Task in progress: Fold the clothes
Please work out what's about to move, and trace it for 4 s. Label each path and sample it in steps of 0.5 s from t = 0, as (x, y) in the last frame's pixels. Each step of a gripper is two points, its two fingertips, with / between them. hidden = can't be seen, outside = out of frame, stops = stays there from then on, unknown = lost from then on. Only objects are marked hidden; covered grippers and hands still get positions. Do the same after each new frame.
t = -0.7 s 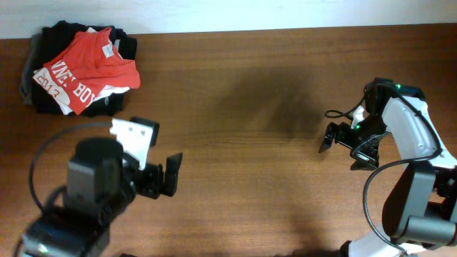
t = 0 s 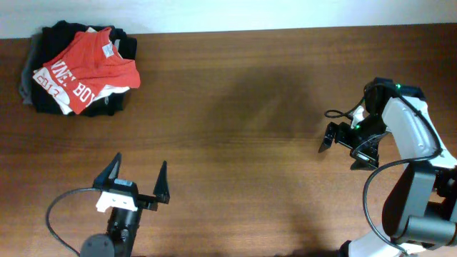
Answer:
robot's right gripper: (320, 152)/(351, 168) (320, 152)/(351, 168) (320, 152)/(351, 168) (321, 141)/(354, 154) (331, 155)/(369, 158) (308, 163)/(340, 156) (323, 154)/(357, 155) (319, 157)/(356, 153) (319, 157)/(356, 153)

